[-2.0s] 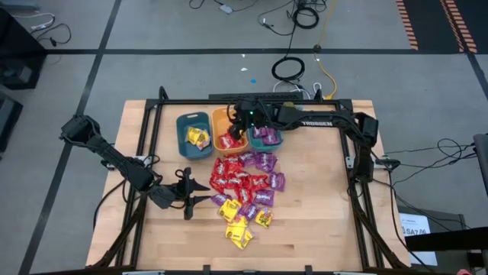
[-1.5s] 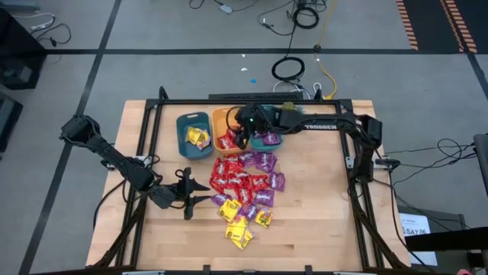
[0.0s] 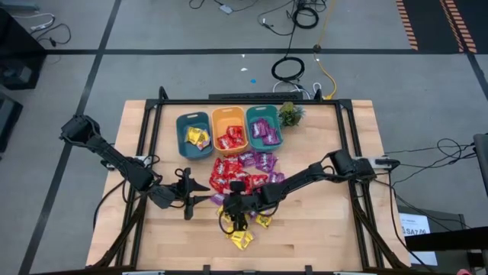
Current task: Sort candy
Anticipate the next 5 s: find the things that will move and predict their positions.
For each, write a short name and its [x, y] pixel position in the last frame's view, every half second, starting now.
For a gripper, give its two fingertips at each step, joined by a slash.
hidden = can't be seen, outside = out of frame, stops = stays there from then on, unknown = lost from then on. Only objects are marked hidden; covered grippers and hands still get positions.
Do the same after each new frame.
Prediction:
yellow candy packet: [228, 211] [224, 198] [221, 185] [201, 146] [189, 133] [192, 137] stops
robot's right gripper: [227, 213]/[227, 204] [230, 207]/[230, 207] [225, 192]/[225, 192] [203, 147]/[203, 147] [186, 129]/[187, 128] [189, 134]/[192, 127] [218, 151]/[219, 144] [251, 166]/[253, 159] [276, 175]/[278, 169] [280, 174]/[283, 167] [275, 180]/[279, 171]

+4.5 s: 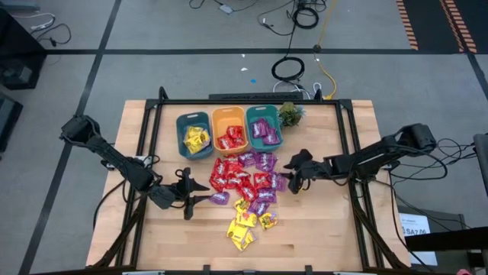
purple candy packet: [277, 181] [275, 182] [276, 182] [275, 173] [271, 148] [266, 123] [260, 125] stops
red candy packet: [218, 183] [218, 183] [218, 183] [218, 183] [218, 183] [218, 183] [218, 183] [218, 183] [219, 183] [218, 183] [219, 171]
robot's left gripper: [210, 190]/[211, 197] [210, 190]/[211, 197] [210, 190]/[211, 197] [210, 190]/[211, 197] [210, 190]/[211, 197] [211, 184]/[213, 194] [212, 180]/[215, 192] [215, 172]/[217, 185] [216, 172]/[218, 183] [216, 179]/[217, 185] [217, 176]/[217, 178]
robot's right gripper: [280, 174]/[283, 167] [275, 180]/[279, 171] [278, 181]/[278, 180] [274, 173]/[274, 173] [266, 126]/[266, 126] [268, 120]/[269, 119] [266, 120]/[272, 115] [261, 143]/[265, 135] [258, 160]/[261, 152] [256, 174]/[258, 164] [259, 177]/[261, 167]

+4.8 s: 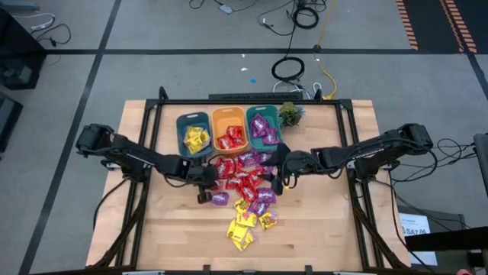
red candy packet: [216, 183] [223, 153] [227, 128] stops
robot's left gripper: [213, 182]/[214, 183] [226, 147]/[227, 148] [223, 125]/[226, 127] [224, 124]/[228, 127] [224, 124]/[228, 128] [230, 135]/[234, 140] [237, 158]/[239, 164] [236, 171]/[237, 178] [235, 179]/[236, 185] [235, 181]/[235, 181] [237, 180]/[237, 180]
robot's right gripper: [257, 175]/[260, 165] [259, 178]/[262, 168] [262, 186]/[265, 175] stops

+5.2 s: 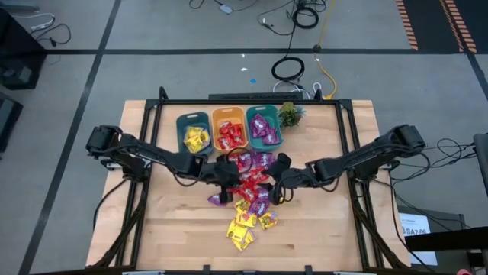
red candy packet: [242, 183] [242, 183] [242, 183] [242, 183] [241, 183] [241, 183] [243, 182] [246, 182] [248, 181] [248, 180] [244, 167]
robot's left gripper: [240, 182]/[240, 182] [240, 182]/[240, 183] [240, 182]/[240, 183] [240, 182]/[240, 183] [240, 184]/[240, 185] [239, 183]/[240, 185] [239, 180]/[240, 184] [240, 181]/[240, 183] [245, 170]/[247, 175] [244, 176]/[244, 177] [242, 164]/[242, 165]

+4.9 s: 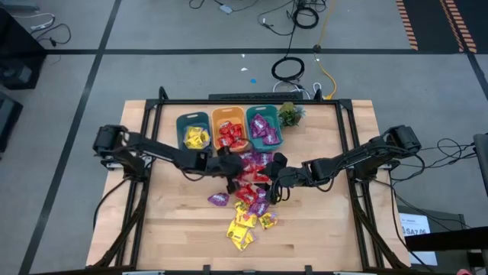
red candy packet: [246, 176] [233, 130] [232, 134] [232, 137] stops
purple candy packet: [266, 196] [266, 196] [266, 196] [266, 196] [266, 193] [266, 187] [265, 181] [267, 160] [269, 128] [269, 132] [268, 136]
robot's left gripper: [243, 170]/[243, 170] [230, 135]/[230, 135] [226, 128]/[228, 130] [227, 147]/[228, 150] [216, 164]/[217, 167] [212, 172]/[213, 175] stops
robot's right gripper: [254, 183]/[257, 173] [254, 183]/[257, 172] [254, 184]/[257, 174] [262, 184]/[266, 174] [270, 195]/[272, 184] [268, 197]/[269, 187] [271, 191]/[271, 191] [267, 145]/[267, 145] [273, 123]/[273, 123] [269, 125]/[271, 124] [265, 128]/[271, 124]

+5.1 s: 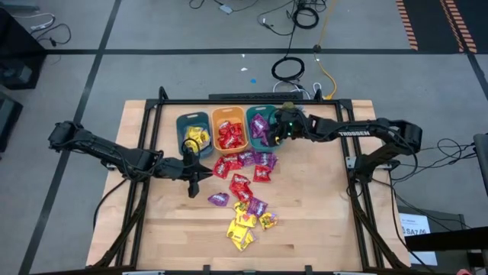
red candy packet: [262, 173] [262, 173] [262, 173] [261, 172] [257, 167] [252, 161] [244, 151] [226, 128] stops
robot's right gripper: [264, 130]/[270, 126] [262, 134]/[267, 129] [255, 156]/[257, 149] [265, 176]/[269, 168] [259, 181]/[264, 174] [262, 183]/[262, 182] [245, 153]/[245, 153] [231, 131]/[233, 128] [230, 134]/[236, 125] [236, 138]/[243, 128] [257, 172]/[262, 160]

